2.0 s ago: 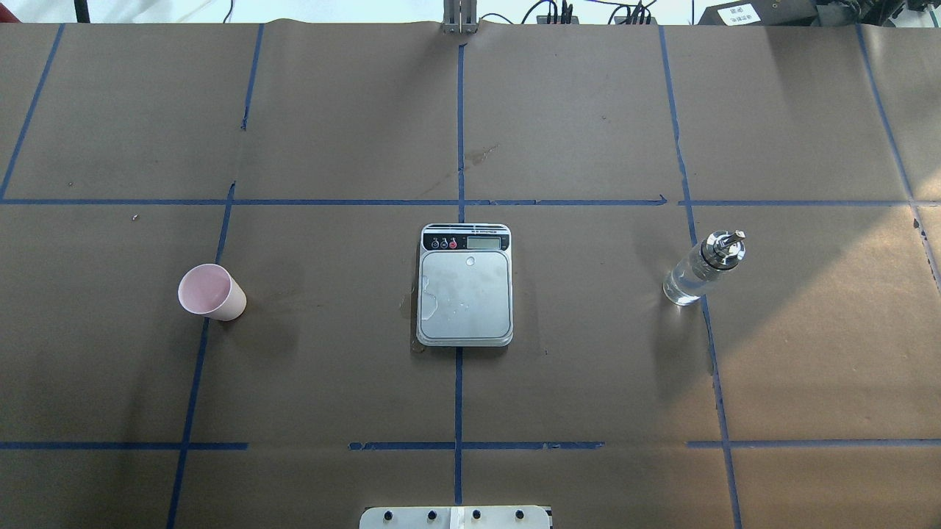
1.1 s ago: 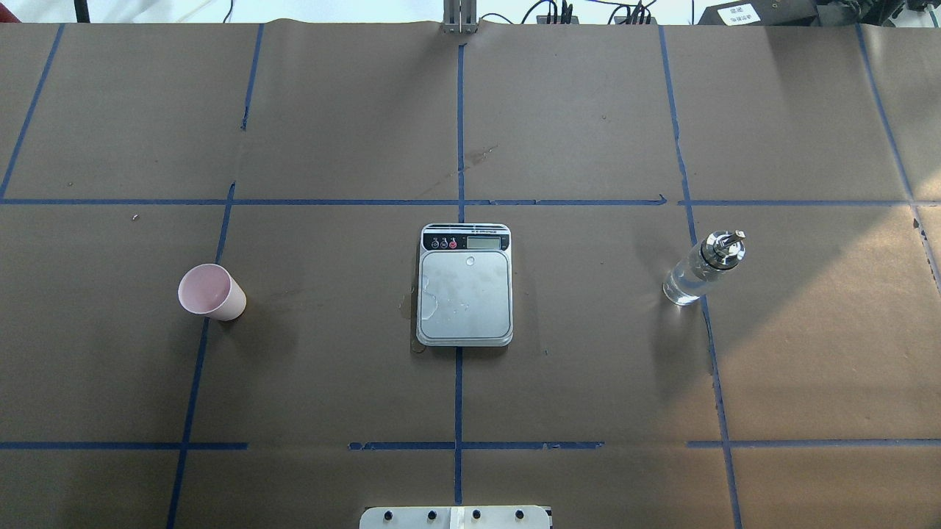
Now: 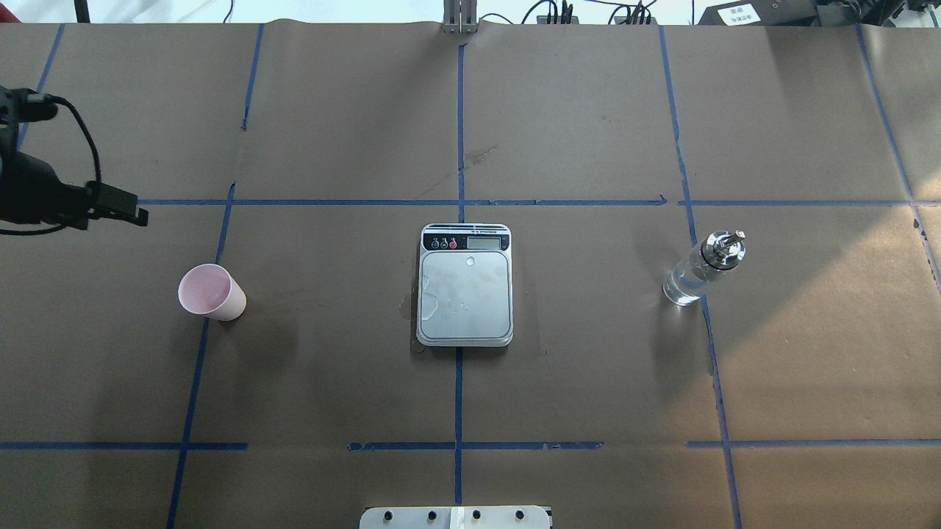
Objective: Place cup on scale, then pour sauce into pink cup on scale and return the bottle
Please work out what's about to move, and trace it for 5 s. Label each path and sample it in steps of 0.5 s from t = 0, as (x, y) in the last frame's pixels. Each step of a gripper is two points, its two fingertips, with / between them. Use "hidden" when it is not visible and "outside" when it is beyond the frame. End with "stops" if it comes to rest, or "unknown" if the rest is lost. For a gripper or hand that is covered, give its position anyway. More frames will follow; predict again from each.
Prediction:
pink cup: (212, 292) (212, 292) (212, 292) (214, 288) (218, 257) (288, 216) (437, 245) (457, 267) (465, 280) stops
robot's left gripper: (88, 222)/(143, 220) (147, 282)/(202, 274) (160, 296)/(210, 290) (184, 296)/(196, 294) (194, 263)/(195, 262) (311, 218)/(313, 217) (412, 256)/(413, 255) (439, 284)/(441, 284) (437, 289)/(446, 285) (418, 296)/(471, 269) (360, 240)/(425, 216)

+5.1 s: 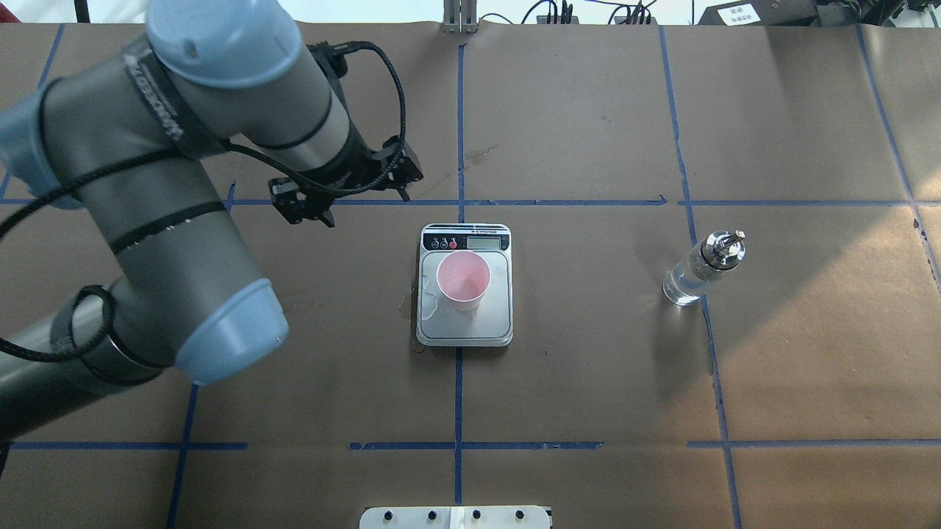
clear glass bottle with metal spout: (703, 269) (703, 269) (703, 269) (703, 269) (703, 269) (703, 269) (703, 269) (702, 265) (688, 254) (625, 240) (591, 227)
robot's left gripper: (332, 217)/(400, 194) (199, 133)/(274, 134) (10, 66)/(84, 97) outside outside outside outside outside outside outside outside
robot's right gripper: outside (796, 234)/(865, 249) (689, 281)/(756, 291) (674, 272)/(739, 276) (673, 260)/(734, 263) (674, 260)/(732, 260) (676, 261)/(733, 261) (678, 256)/(719, 254) (652, 247)/(695, 235) (580, 234)/(620, 211) (568, 233)/(596, 203)

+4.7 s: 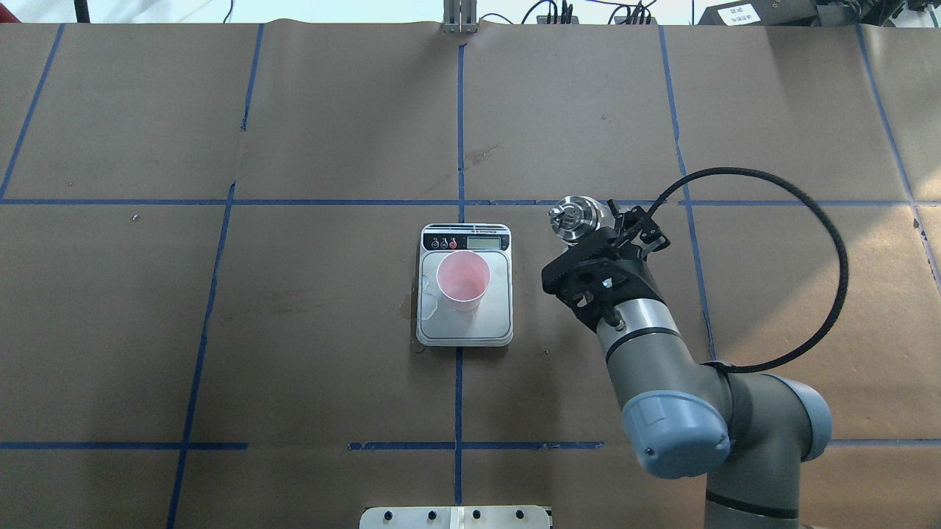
clear glass bottle with metal spout: (591, 234) (591, 223) (591, 212) (591, 203) (591, 195) (587, 192) (580, 204) (566, 223) (574, 228) (602, 220) (629, 212)
robot's right gripper: (571, 233)/(606, 206) (569, 230)/(590, 200) (579, 216)/(592, 188) (589, 206)/(589, 179) (590, 200)/(584, 174) (589, 195)/(580, 169) (577, 209)/(579, 181) (561, 230)/(575, 202) (532, 237)/(562, 210) (538, 212)/(581, 196) (592, 208)/(635, 207)

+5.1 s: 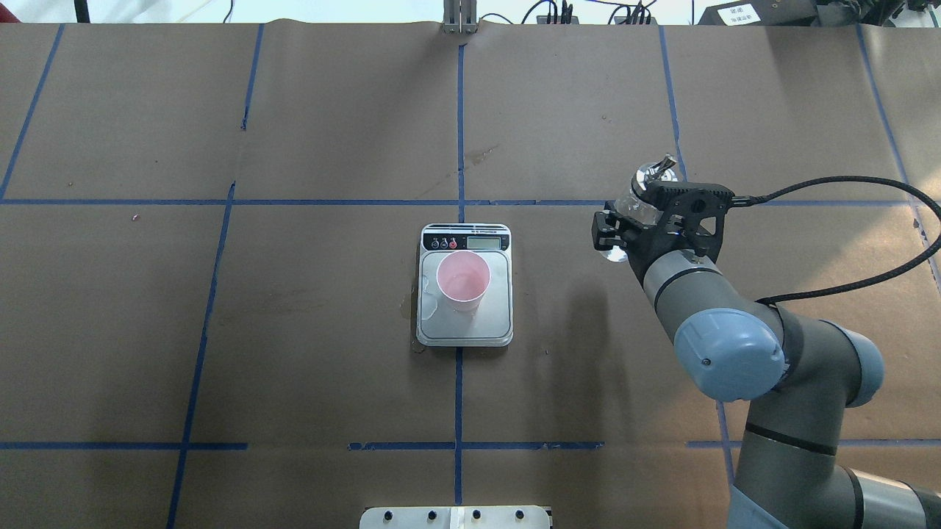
clear glass bottle with metal spout: (637, 210) (663, 217) (690, 225) (713, 232) (715, 238) (717, 244) stops
robot's right gripper: (611, 208)/(653, 210) (667, 216)/(710, 219) (689, 220)/(731, 224) (691, 225)/(732, 229) (692, 230)/(733, 235) (695, 231)/(738, 236) (690, 237)/(748, 245) (685, 267)/(744, 275) (699, 310)/(763, 318) (728, 311)/(798, 327) (829, 235)/(896, 249)

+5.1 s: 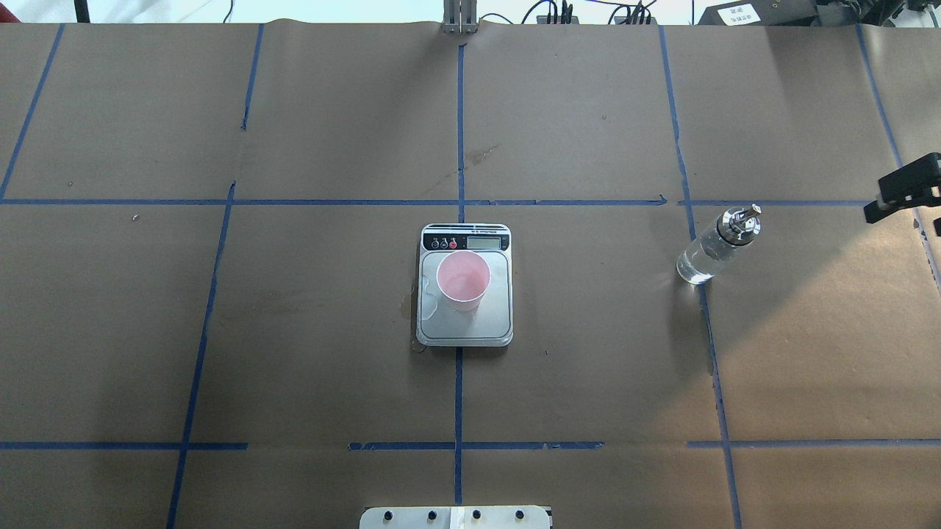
robot's right gripper: (866, 218)/(931, 229) outside outside outside outside outside outside outside outside outside outside

